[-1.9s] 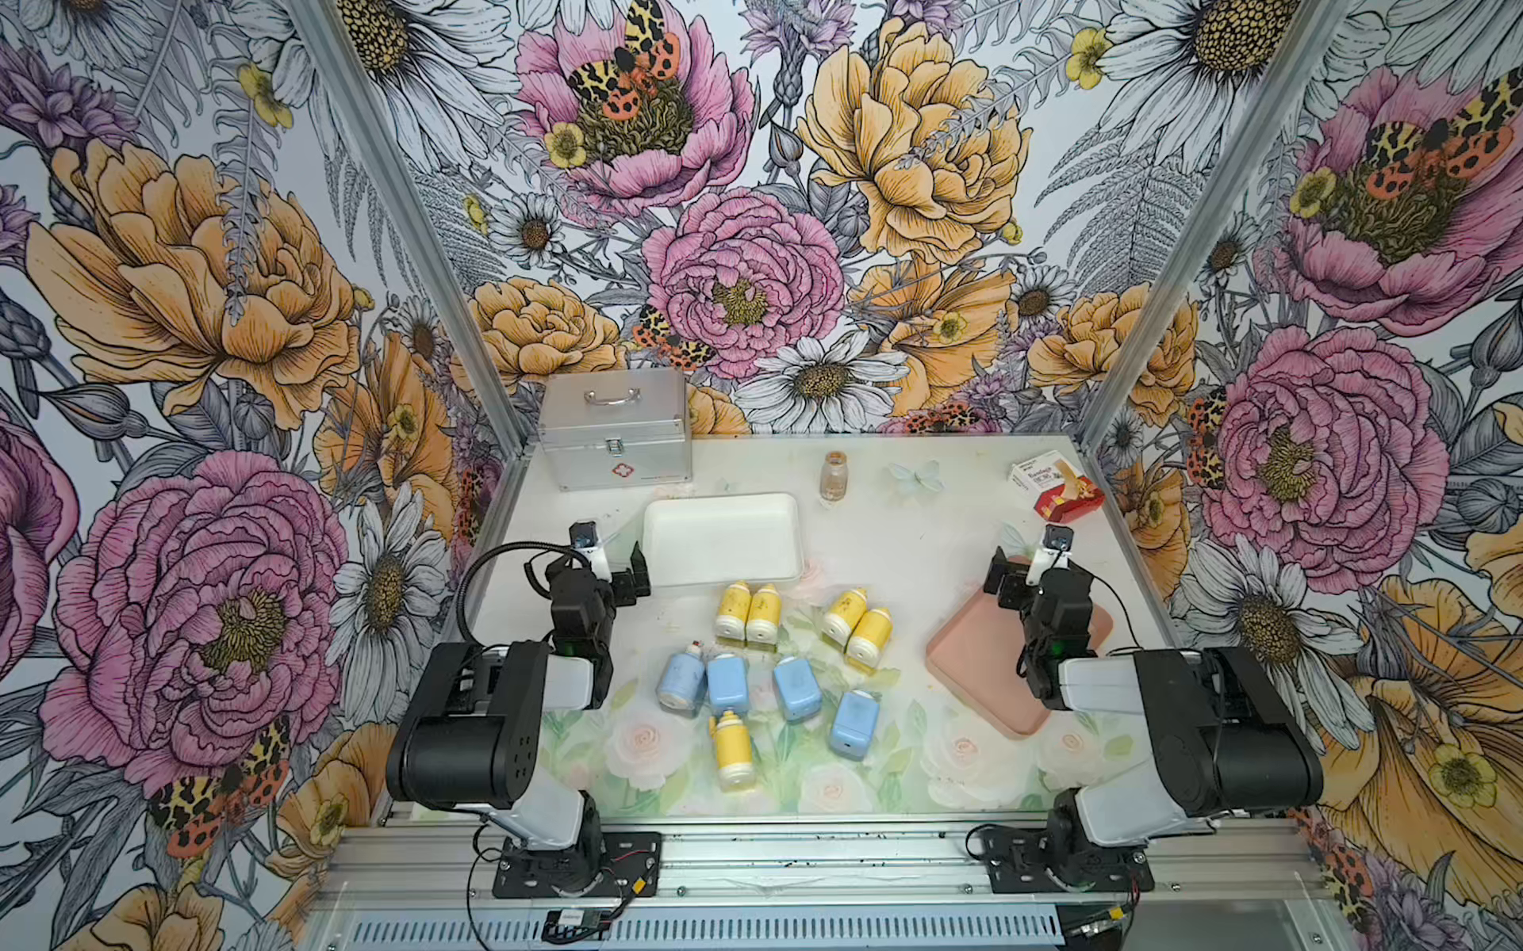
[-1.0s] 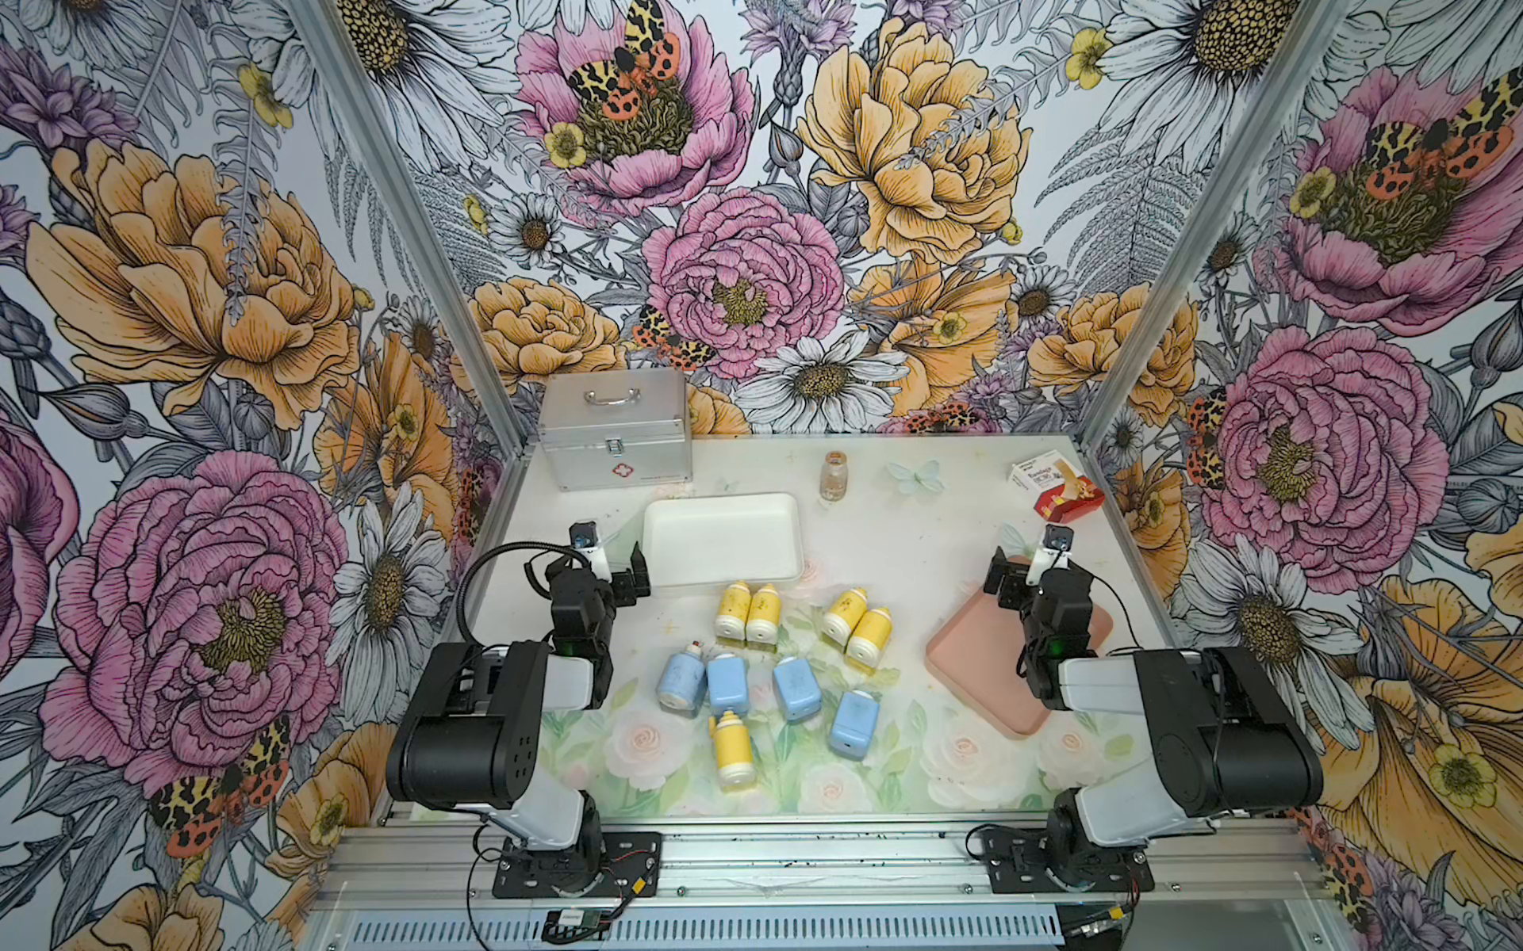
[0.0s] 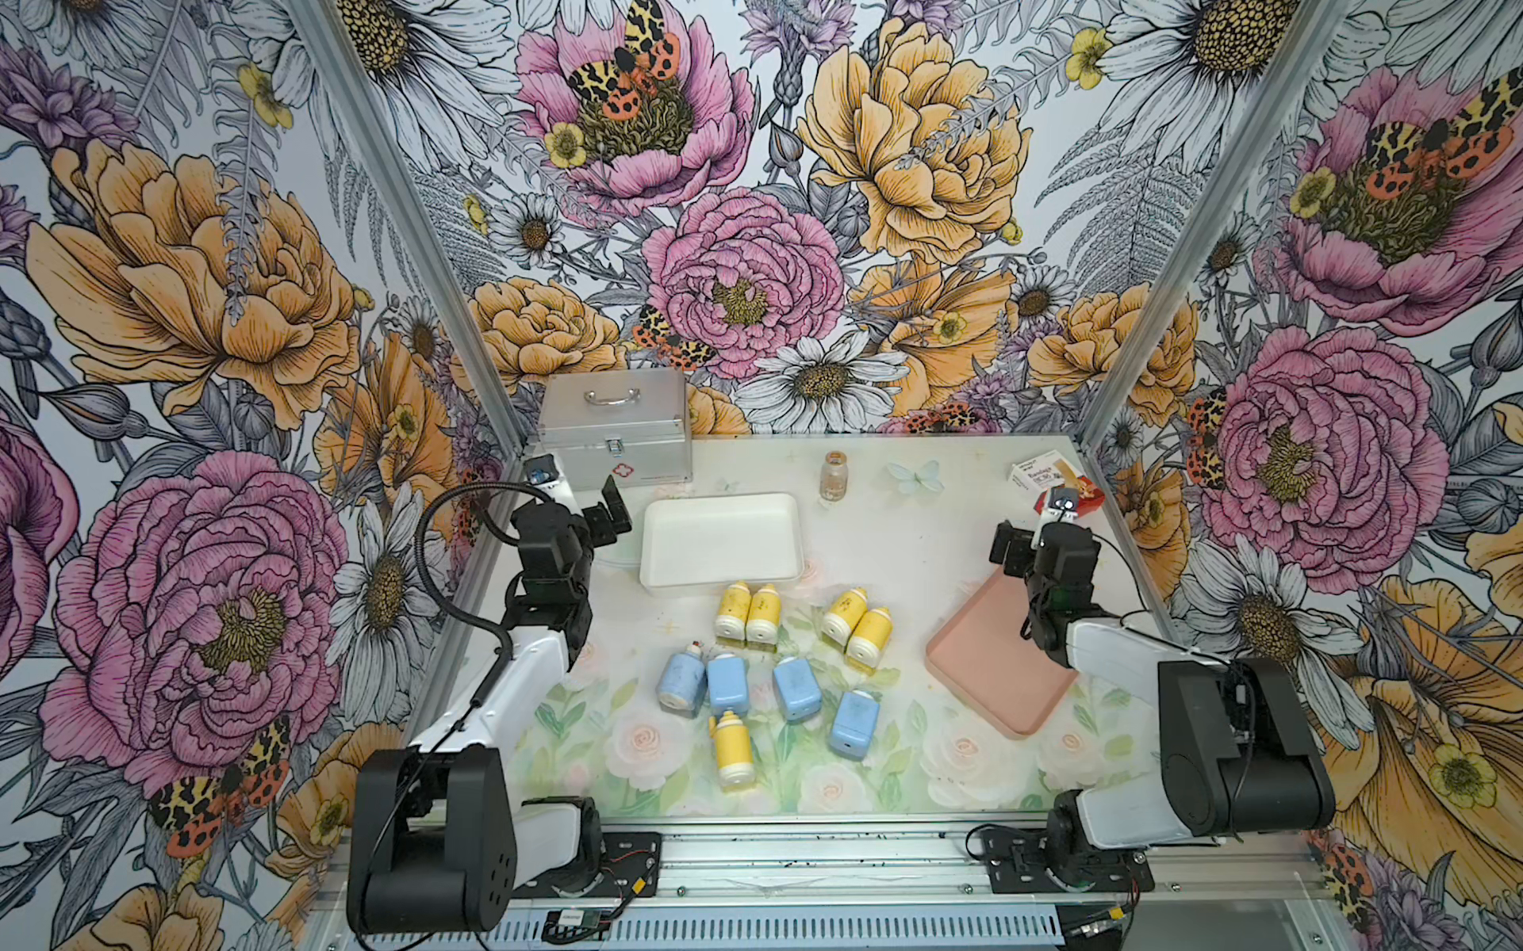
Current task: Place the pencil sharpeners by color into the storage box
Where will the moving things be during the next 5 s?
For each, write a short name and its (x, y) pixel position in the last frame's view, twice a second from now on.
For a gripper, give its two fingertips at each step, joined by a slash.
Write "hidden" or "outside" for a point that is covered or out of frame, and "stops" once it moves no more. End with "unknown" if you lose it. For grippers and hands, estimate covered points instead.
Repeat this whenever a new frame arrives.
left gripper: (562, 480)/(612, 475) (569, 466)/(621, 461) (593, 478)/(645, 475) stops
right gripper: (999, 525)/(1045, 528) (1007, 499)/(1057, 504) (957, 616)/(1018, 618) (938, 682)/(997, 673) (932, 677)/(979, 670) (927, 672)/(960, 666) (927, 667)/(950, 666) (925, 651)/(944, 651) (917, 621)/(936, 621) (912, 598)/(933, 598) (919, 591)/(956, 589)

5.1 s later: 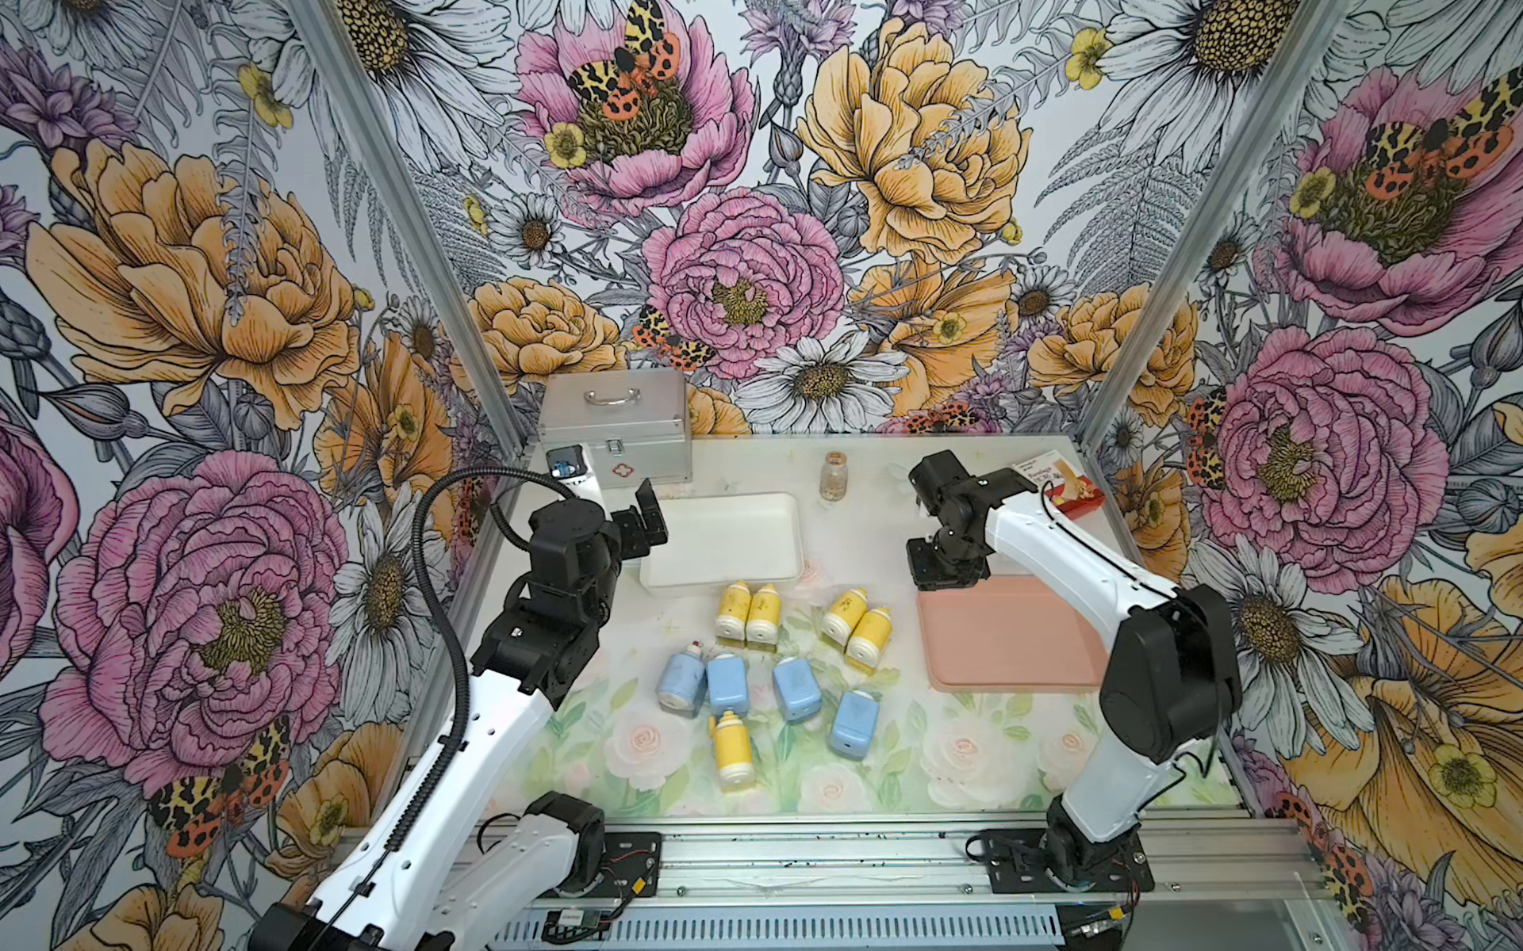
blue pencil sharpener: (854, 723) (854, 723) (854, 723) (854, 723) (854, 723) (855, 723) (863, 723) (872, 723) (894, 696) (931, 653) (961, 633)
right gripper: (921, 590)/(961, 587) (905, 673)/(963, 676) (870, 699)/(931, 704) (837, 715)/(897, 718) (822, 721)/(883, 723) (827, 725)/(884, 725) (834, 725)/(889, 723) (845, 725)/(898, 721) (872, 699)/(922, 692) (910, 653)/(961, 649) (940, 631)/(989, 628)

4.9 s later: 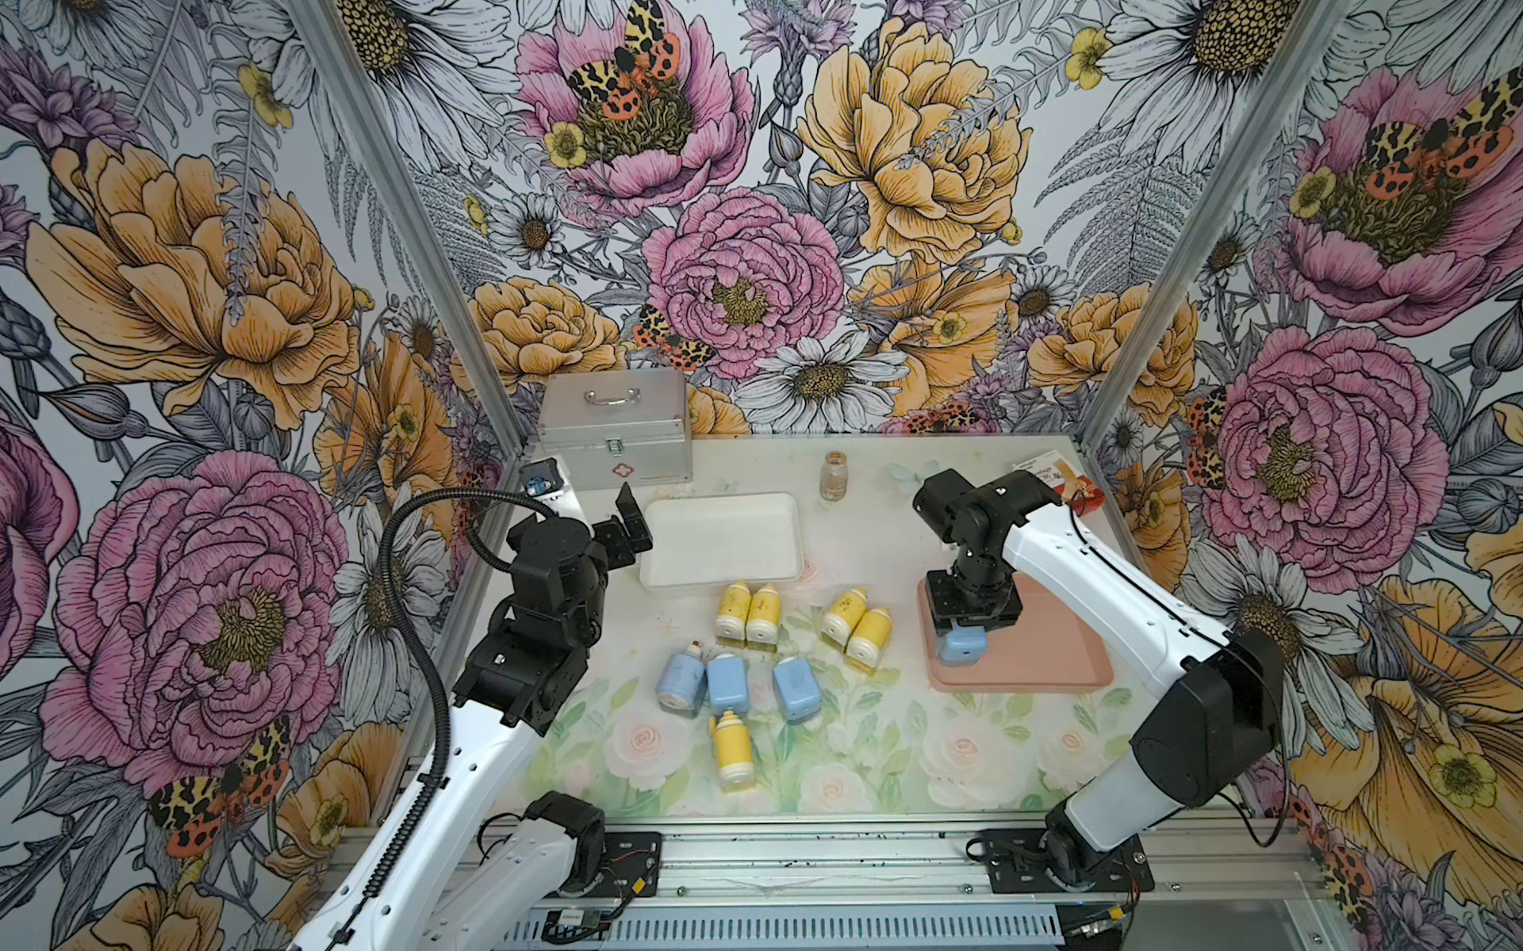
right gripper: (940, 630)/(990, 628) (938, 632)/(988, 630) (936, 638)/(986, 635) (935, 643)/(985, 640) (933, 647)/(983, 645) (933, 647)/(983, 646) (932, 647)/(987, 647) (937, 641)/(997, 641) (919, 627)/(981, 621) (851, 673)/(911, 656) (801, 690)/(855, 669)

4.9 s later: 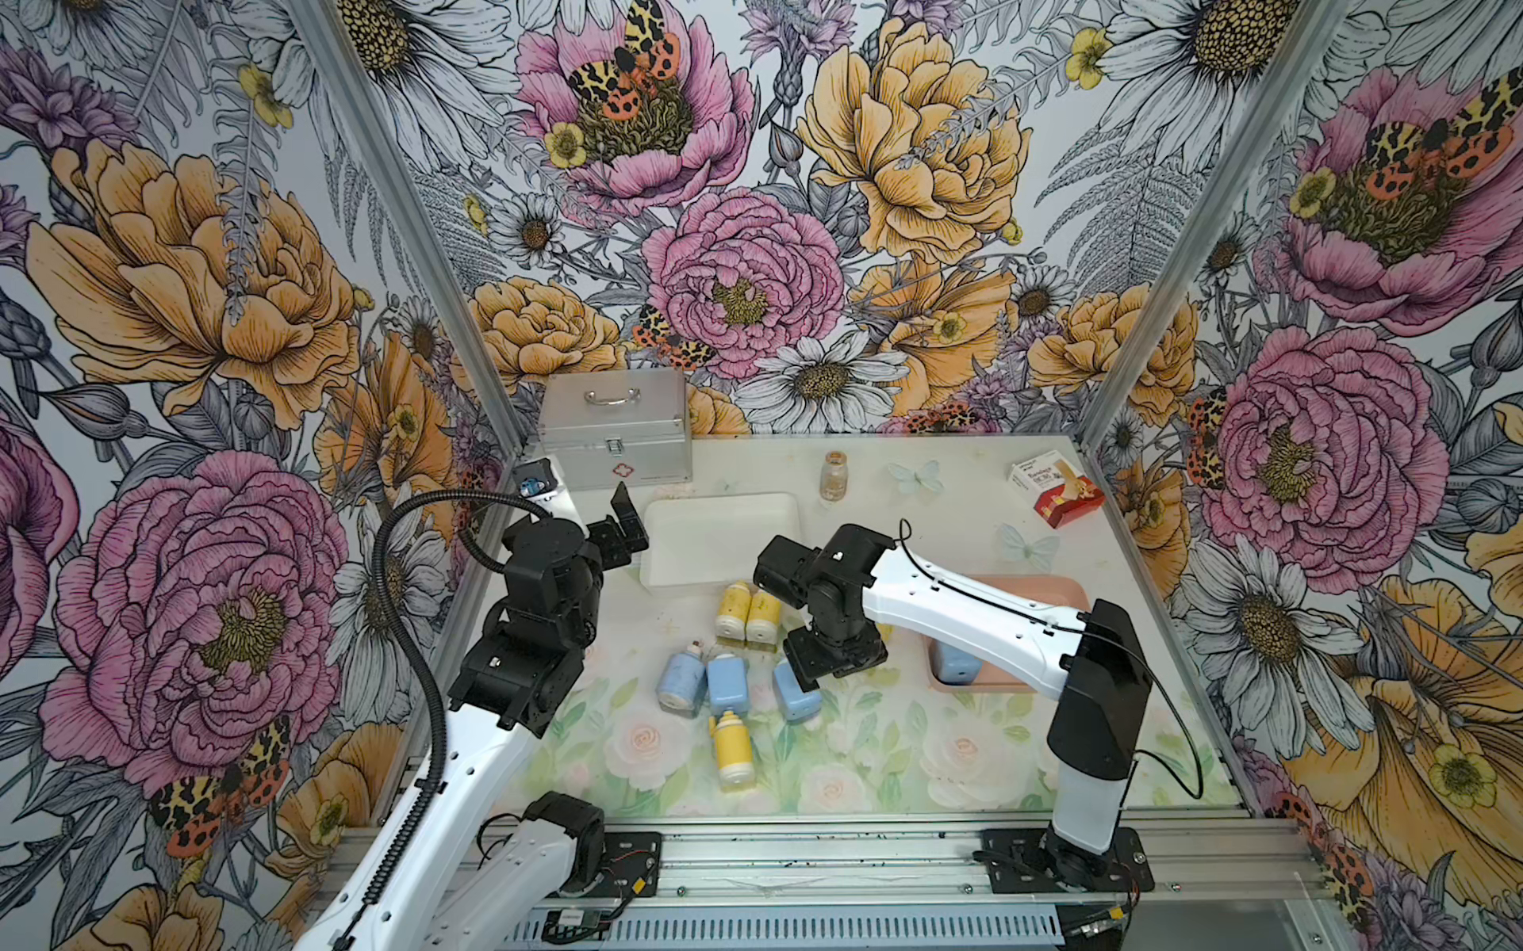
blue pencil sharpener: (797, 687) (797, 687) (797, 687) (797, 687) (797, 687) (801, 688) (807, 689) (853, 653) (932, 599) (993, 589) (1006, 614)
right gripper: (804, 689)/(859, 668) (787, 693)/(840, 673) (776, 696)/(827, 677) (773, 697)/(822, 678) (775, 697)/(821, 678) (779, 697)/(825, 678) (785, 697)/(830, 678) (834, 656)/(881, 641) (913, 599)/(961, 591) (969, 586)/(1019, 582) (982, 611)/(1032, 607)

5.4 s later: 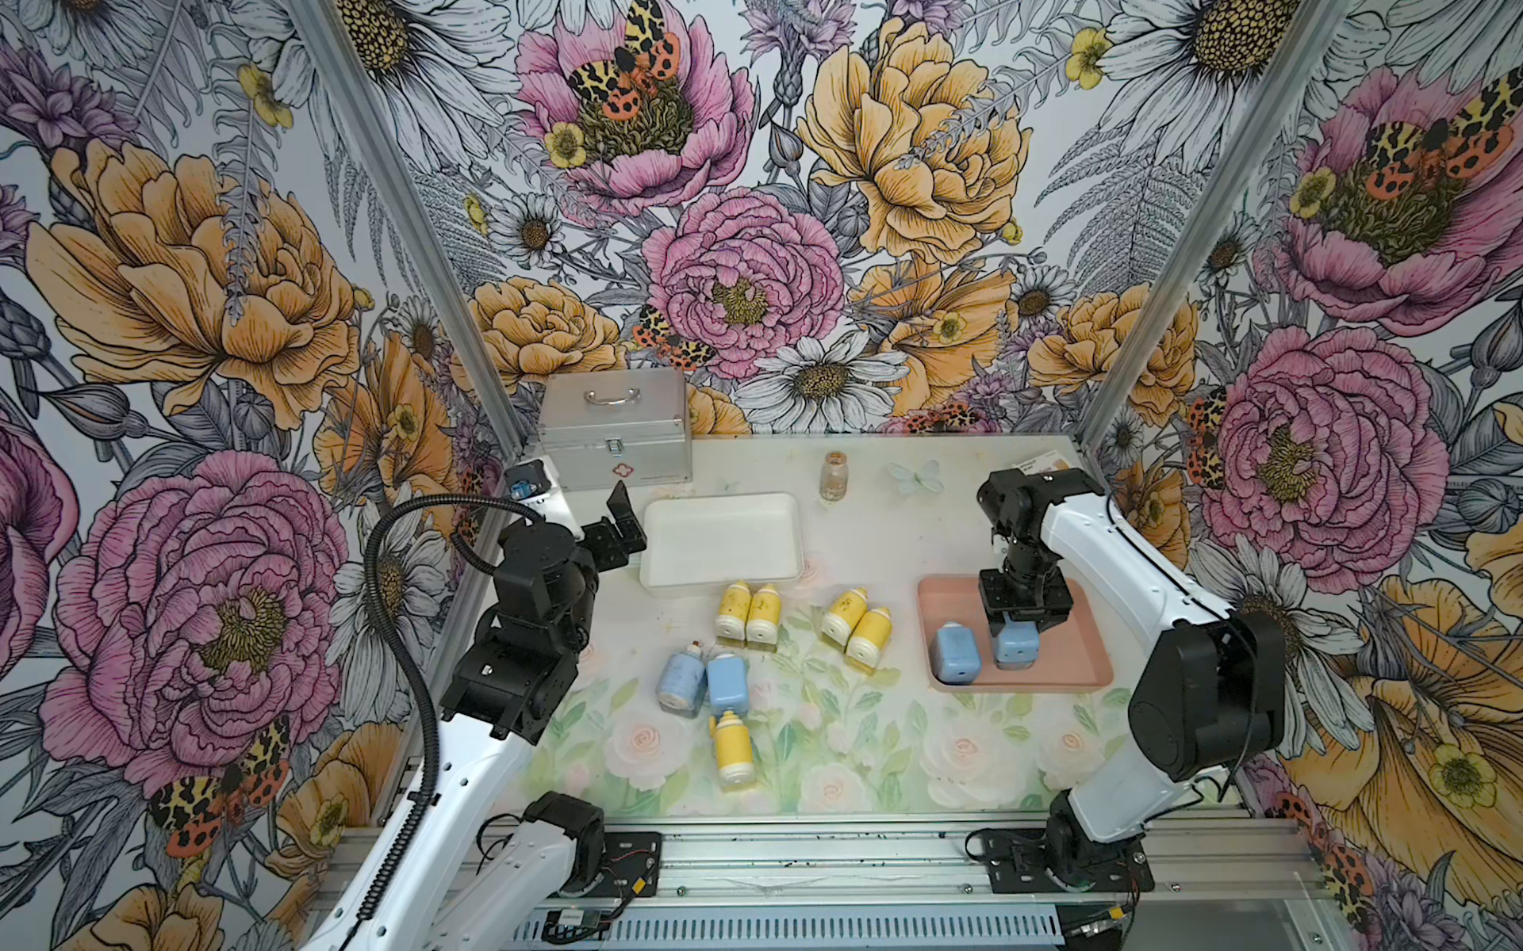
left gripper: (566, 492)/(619, 480) (566, 492)/(619, 480) (566, 492)/(619, 480) (566, 492)/(619, 480) (566, 492)/(619, 480) (566, 492)/(619, 480) (566, 492)/(619, 480) (562, 491)/(614, 479) (541, 491)/(594, 477) (515, 494)/(567, 476) (498, 498)/(549, 477)
right gripper: (992, 630)/(1042, 628) (990, 639)/(1039, 636) (983, 646)/(1033, 644) (980, 650)/(1029, 648) (978, 651)/(1029, 649) (977, 652)/(1032, 651) (978, 647)/(1038, 648) (968, 614)/(1028, 613) (895, 608)/(952, 595) (805, 638)/(857, 617) (758, 665)/(811, 644)

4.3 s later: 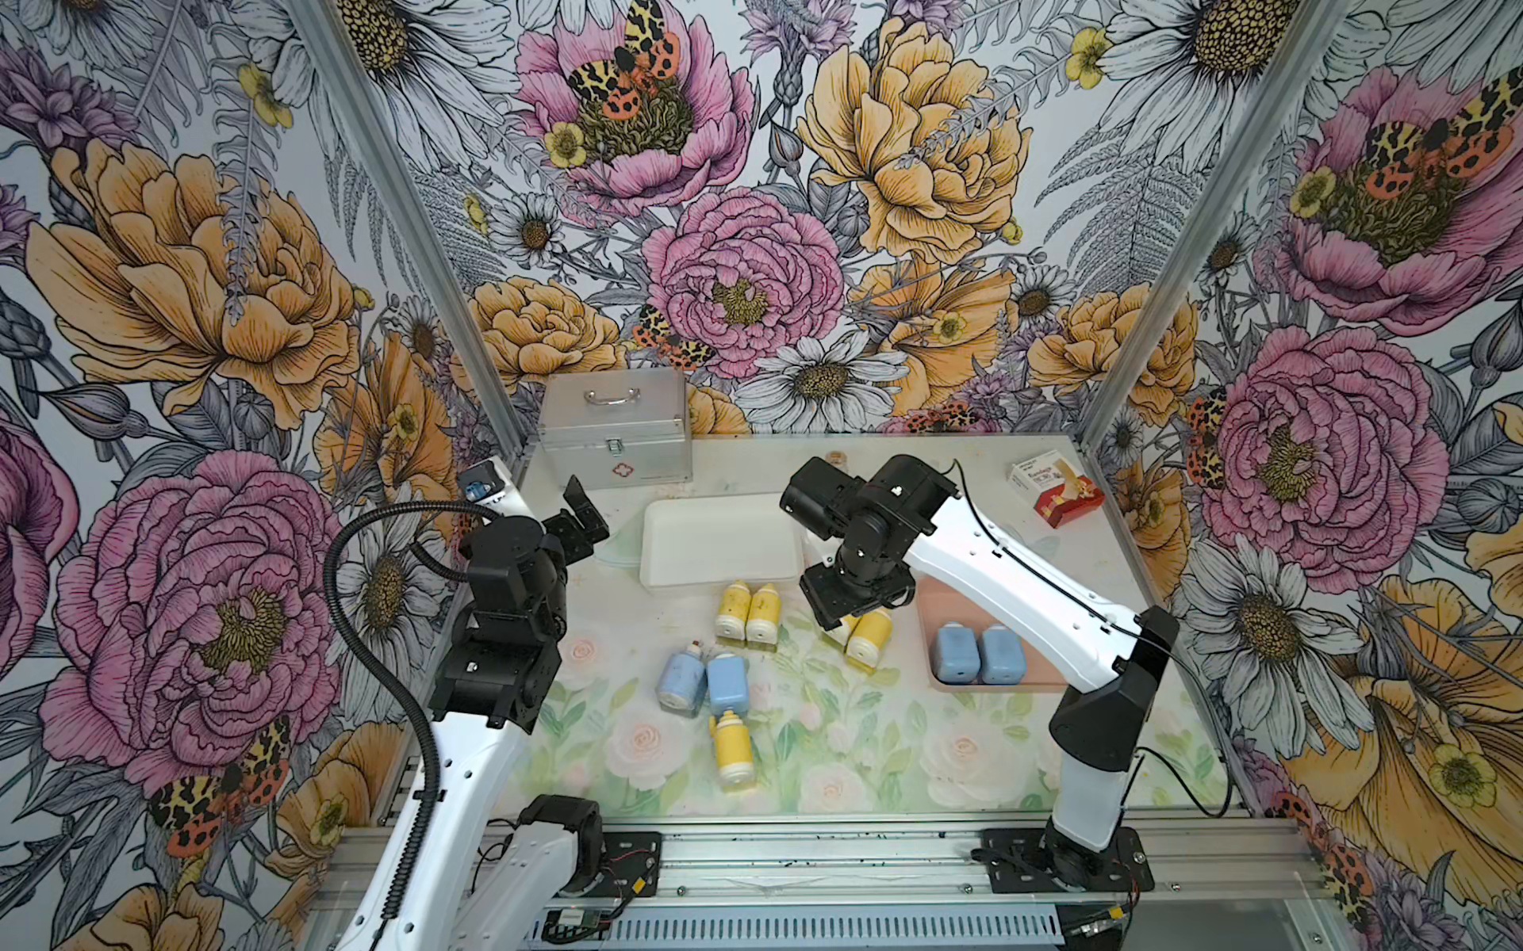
blue pencil sharpener: (726, 685) (726, 685) (726, 685) (726, 685) (726, 685) (728, 685) (732, 685) (741, 683) (757, 678) (797, 668) (895, 616)
left gripper: (521, 492)/(574, 475) (505, 496)/(556, 477) (489, 501)/(539, 478) (485, 502)/(535, 478) (485, 502)/(537, 478) (485, 502)/(538, 478) (485, 502)/(538, 478) (485, 502)/(538, 478) (485, 502)/(538, 478) (488, 502)/(540, 478) (500, 499)/(552, 478)
right gripper: (823, 628)/(876, 606) (777, 655)/(829, 633) (730, 682)/(783, 660) (711, 689)/(764, 670) (707, 689)/(758, 672) (707, 691)/(755, 677) (711, 692)/(756, 678) (719, 690)/(764, 674) (738, 685)/(783, 668) (778, 678)/(823, 661) (876, 623)/(921, 609)

